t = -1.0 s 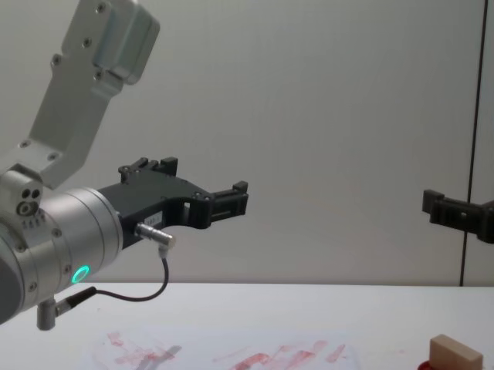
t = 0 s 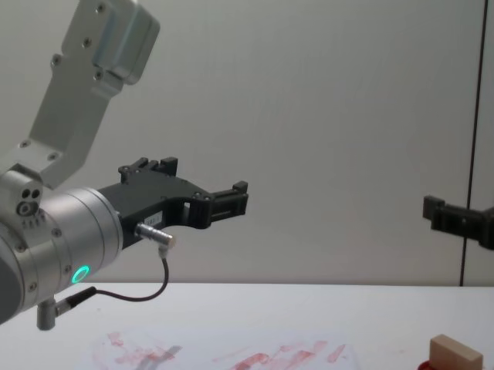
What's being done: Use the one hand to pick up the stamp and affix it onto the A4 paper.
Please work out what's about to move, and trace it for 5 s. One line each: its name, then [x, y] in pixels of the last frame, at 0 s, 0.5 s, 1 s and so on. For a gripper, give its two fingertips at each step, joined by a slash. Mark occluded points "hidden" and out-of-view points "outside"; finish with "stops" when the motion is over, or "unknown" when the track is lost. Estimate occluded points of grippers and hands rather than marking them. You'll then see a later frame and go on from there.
wooden block stamp: [456, 359] [456, 359] [456, 359] [456, 359] [456, 359] [456, 359] [442, 340] [393, 317] [343, 324] [323, 341] [317, 355]
right gripper: [431, 206]/[492, 191] [446, 266]/[492, 251] [453, 318]/[492, 301] [450, 349]/[491, 331] [443, 357]/[484, 338] [443, 353]/[470, 341] [433, 330]/[450, 322] [386, 306]/[403, 297] [335, 312]/[352, 303] [314, 331]/[332, 322] [308, 346]/[325, 337]

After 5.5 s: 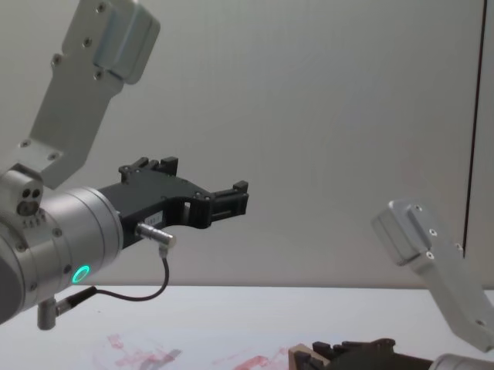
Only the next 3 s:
wooden block stamp: [312, 368] [316, 355] [350, 276] [406, 288] [438, 321] [449, 345] [452, 359]
right gripper: [301, 361]/[319, 351] [306, 344]/[323, 335] [341, 263]/[360, 257] [398, 274]/[415, 267] [428, 309]/[445, 301] [438, 334]/[455, 326] [428, 347]/[465, 332]

